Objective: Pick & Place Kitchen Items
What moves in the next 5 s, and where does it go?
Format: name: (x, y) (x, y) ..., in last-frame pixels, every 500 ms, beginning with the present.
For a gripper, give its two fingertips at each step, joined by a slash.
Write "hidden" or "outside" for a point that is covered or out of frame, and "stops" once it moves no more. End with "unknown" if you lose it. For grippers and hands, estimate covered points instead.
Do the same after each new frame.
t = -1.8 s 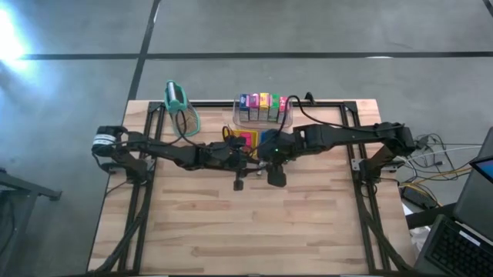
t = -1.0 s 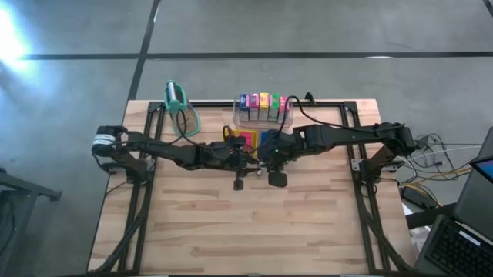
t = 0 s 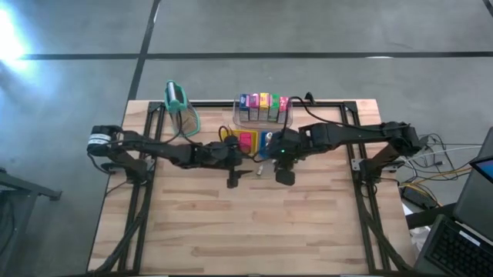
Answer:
small white-capped bottle: (274, 161) (286, 154) (288, 153) (284, 152) (280, 152) hidden hidden hidden hidden hidden hidden
robot's left gripper: (252, 157)/(253, 169) (251, 154)/(253, 166) (250, 150)/(252, 163) (249, 148)/(251, 161) (248, 146)/(250, 159) (245, 143)/(248, 154) stops
robot's right gripper: (274, 164)/(274, 161) (286, 155)/(287, 153) (287, 155)/(288, 153) (284, 152)/(286, 150) stops

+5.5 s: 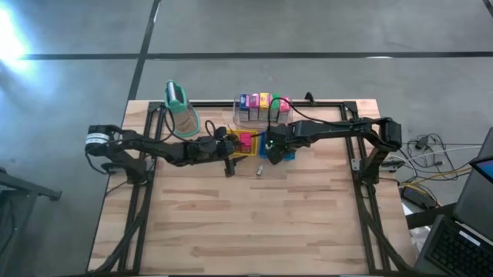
robot's left gripper: (245, 143)/(248, 154) (245, 146)/(248, 157) (242, 153)/(248, 164) (245, 166)/(253, 175) (259, 174)/(267, 183) (254, 171)/(263, 177) (255, 169)/(262, 175) (255, 170)/(262, 175) (255, 170)/(261, 175) (256, 171)/(260, 174) (254, 178)/(257, 181)
robot's right gripper: (281, 150)/(286, 147) (282, 150)/(285, 146) (303, 144)/(305, 142) (312, 138)/(314, 135) (312, 137)/(315, 134) (310, 139)/(313, 135) (311, 138)/(312, 136) (310, 138)/(313, 135) (310, 139)/(313, 135) (311, 138)/(312, 136) (299, 156)/(300, 154)

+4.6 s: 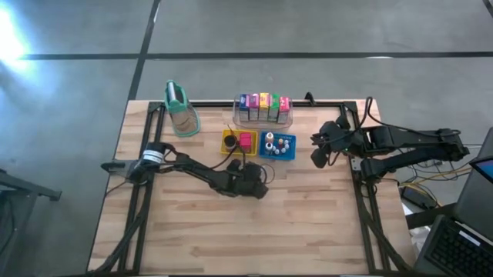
small dropper bottle with white cap: hidden hidden (255, 184) (254, 182) (255, 182) (257, 182) (258, 182) (263, 178) (278, 161) hidden hidden
robot's left gripper: (256, 172)/(260, 175) (254, 179)/(256, 183) (253, 181)/(254, 186) (254, 181)/(254, 186) (255, 180)/(255, 185) (257, 180)/(256, 186) (257, 180)/(257, 186) (256, 177)/(256, 185) (241, 159)/(243, 172) (231, 157)/(233, 170) (230, 157)/(232, 170)
robot's right gripper: (311, 138)/(312, 136) (296, 161)/(296, 158) (285, 177)/(285, 171) (270, 188)/(269, 180) (259, 188)/(259, 178) (258, 186)/(258, 179) (258, 184)/(258, 180) (259, 182)/(259, 179) (282, 162)/(283, 159) (290, 147)/(291, 145) (288, 150)/(290, 148)

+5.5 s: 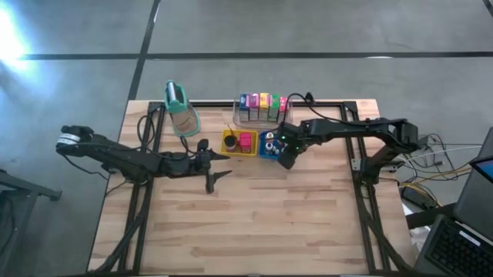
robot's left gripper: (230, 157)/(232, 170) (230, 157)/(232, 170) (230, 157)/(232, 170) (230, 157)/(232, 170) (230, 157)/(232, 170) (230, 157)/(232, 170) (230, 157)/(232, 170) (219, 163)/(219, 169) (204, 166)/(204, 166) stops
robot's right gripper: (287, 153)/(288, 150) (285, 154)/(287, 152) (284, 153)/(286, 151) (283, 153)/(284, 151) (283, 155)/(284, 153) (282, 156)/(285, 151) (282, 152)/(285, 148) (289, 154)/(289, 154) (303, 159)/(303, 159) (311, 162)/(311, 162) (310, 165)/(310, 165)

